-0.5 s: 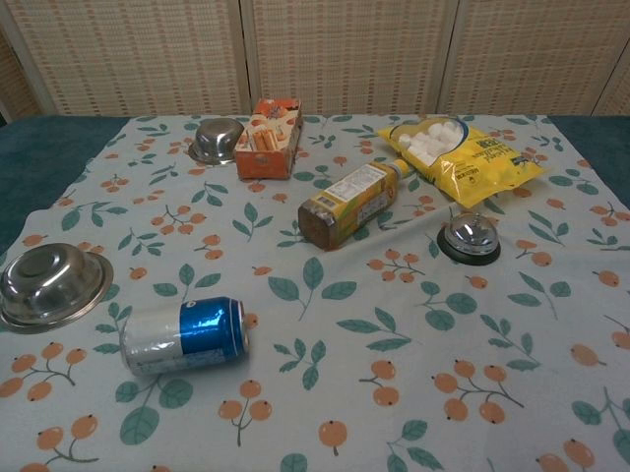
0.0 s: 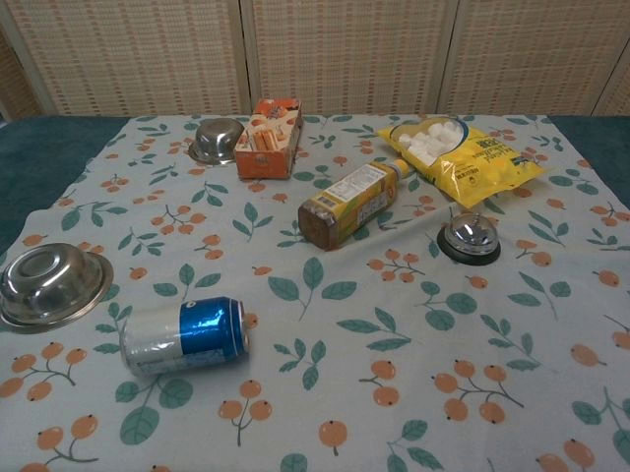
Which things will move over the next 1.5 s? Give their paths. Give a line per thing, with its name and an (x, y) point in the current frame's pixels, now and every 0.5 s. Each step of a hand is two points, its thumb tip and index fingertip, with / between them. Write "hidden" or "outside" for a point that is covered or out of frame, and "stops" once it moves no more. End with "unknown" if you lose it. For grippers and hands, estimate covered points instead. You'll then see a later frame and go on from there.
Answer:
five-fingered robot hand: outside (570, 232)/(496, 206) (519, 237)/(457, 216) (573, 225)/(499, 198)

